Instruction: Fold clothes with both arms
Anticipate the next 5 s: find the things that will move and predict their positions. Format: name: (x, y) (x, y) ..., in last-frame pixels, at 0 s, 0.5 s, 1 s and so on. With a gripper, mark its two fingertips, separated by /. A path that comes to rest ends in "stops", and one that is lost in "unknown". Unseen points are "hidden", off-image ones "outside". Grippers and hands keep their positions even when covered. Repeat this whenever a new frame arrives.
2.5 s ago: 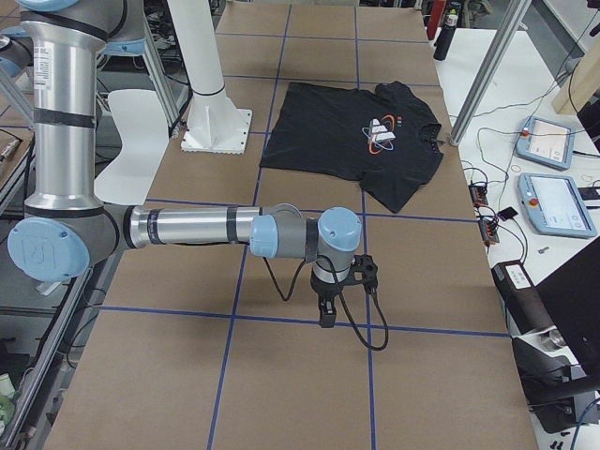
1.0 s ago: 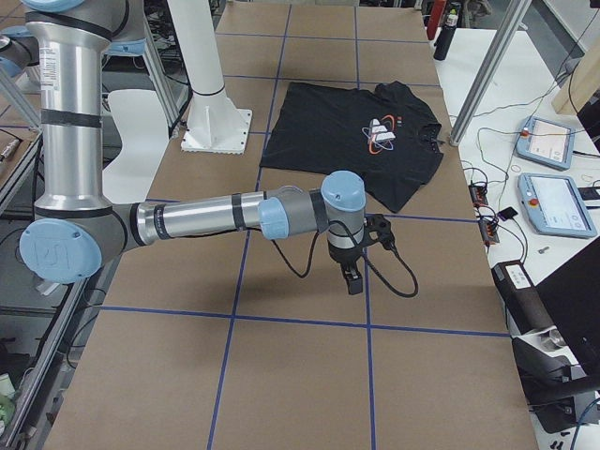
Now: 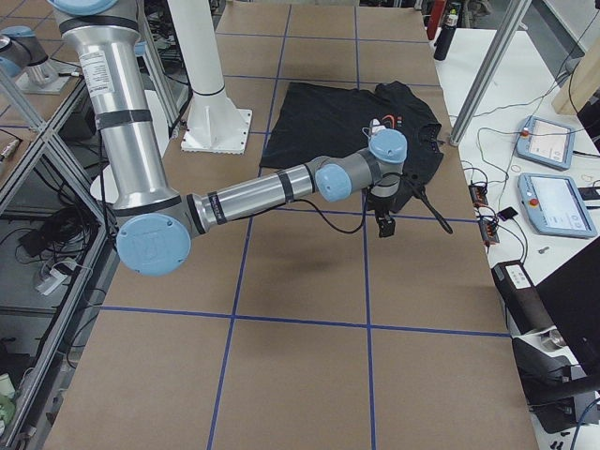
robot's right gripper: (370, 211)/(382, 235) (389, 185)/(397, 207) (400, 190)/(406, 211) (397, 191)/(403, 209) (396, 198)/(400, 213) (396, 203)/(399, 213) (397, 207)/(397, 207) (400, 197)/(400, 197) (402, 167)/(402, 167) (397, 146)/(397, 146) (395, 140)/(395, 140)

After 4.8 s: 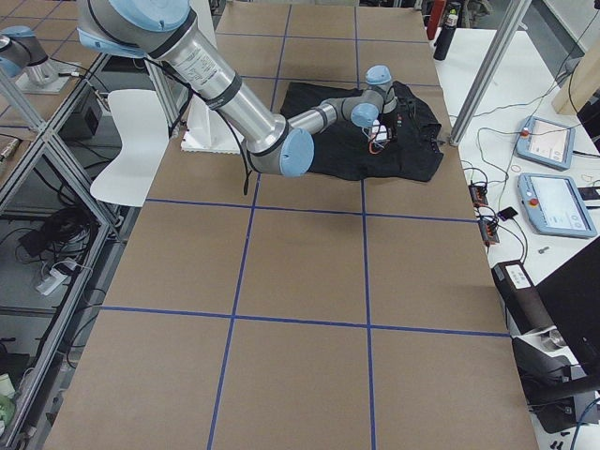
robot's left gripper: outside outside outside (383, 3)/(379, 9) (392, 32)/(390, 40) (395, 58)/(395, 66) (397, 69)/(398, 78) (396, 76)/(397, 85) (397, 80)/(397, 85) stops
robot's right gripper: (394, 141)/(394, 141) (395, 139)/(395, 139) (394, 135)/(394, 143) (385, 124)/(387, 138) (390, 142)/(395, 160) (396, 177)/(405, 197) (394, 188)/(404, 210) stops

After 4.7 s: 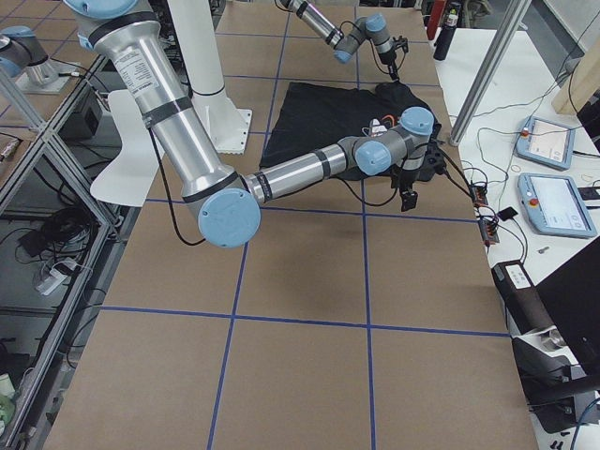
robot's left gripper: (397, 80)/(397, 84) (397, 82)/(397, 82) (401, 80)/(401, 80) (401, 92)/(401, 92) (401, 106)/(401, 106) (402, 107)/(402, 107) (390, 97)/(393, 102) (367, 75)/(367, 80) (342, 66)/(340, 70) (318, 70)/(314, 74) (305, 75)/(300, 79)
robot's right gripper: (394, 188)/(403, 210) (394, 188)/(404, 209) (394, 186)/(403, 208) (393, 185)/(403, 207) (393, 186)/(402, 207) (392, 185)/(401, 207) (390, 172)/(397, 194) (365, 152)/(368, 172) (319, 141)/(317, 161) (280, 137)/(276, 157) (270, 137)/(266, 156)

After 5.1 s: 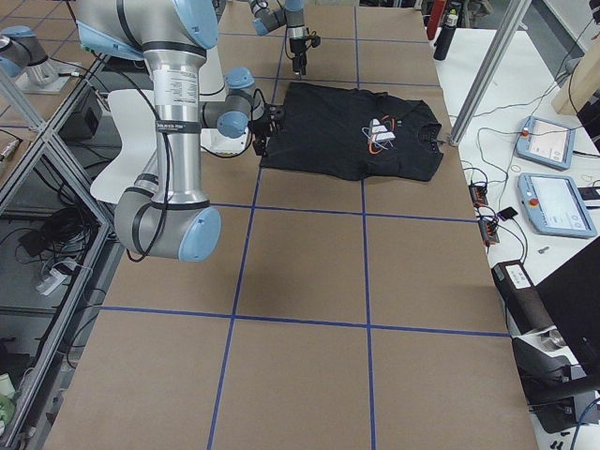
robot's left gripper: (303, 76)/(298, 80) (299, 79)/(294, 84) (296, 80)/(292, 84) (295, 82)/(292, 85) stops

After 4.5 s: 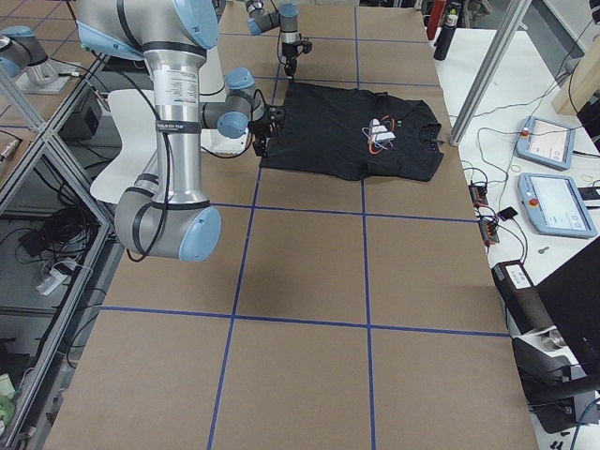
robot's right gripper: (270, 138)/(266, 157) (270, 142)/(266, 160) (266, 150)/(261, 167) (264, 155)/(259, 170) (264, 159)/(261, 169) (263, 160)/(261, 168) stops

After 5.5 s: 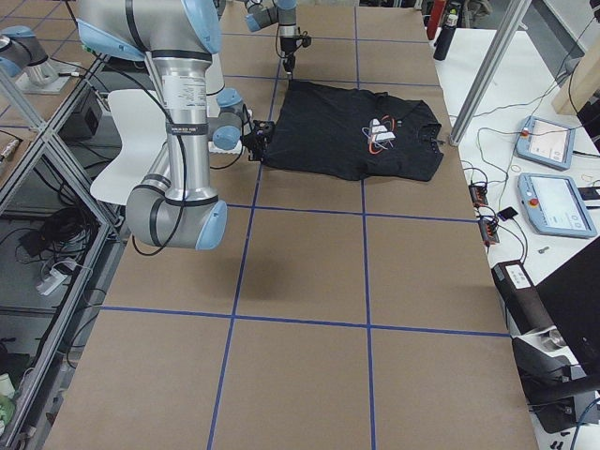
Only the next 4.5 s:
black printed t-shirt: (352, 132) (339, 127) (327, 122) (324, 122) (329, 126) (335, 129) (341, 129) (342, 130) stops
robot's left gripper: (290, 80)/(290, 80) (282, 71)/(282, 71) (265, 51)/(265, 51) (256, 39)/(256, 39) (288, 54)/(288, 54) (322, 50)/(322, 50) (342, 49)/(342, 49) (361, 61)/(361, 61) (370, 74)/(370, 75) (371, 78)/(371, 79)
robot's right gripper: (264, 162)/(264, 162) (271, 146)/(271, 147) (253, 124)/(253, 125) (234, 110)/(234, 111) (275, 129)/(275, 130) (318, 134)/(317, 135) (342, 133)/(342, 134) (358, 138)/(358, 139) (372, 152)/(372, 152) (375, 162)/(375, 163)

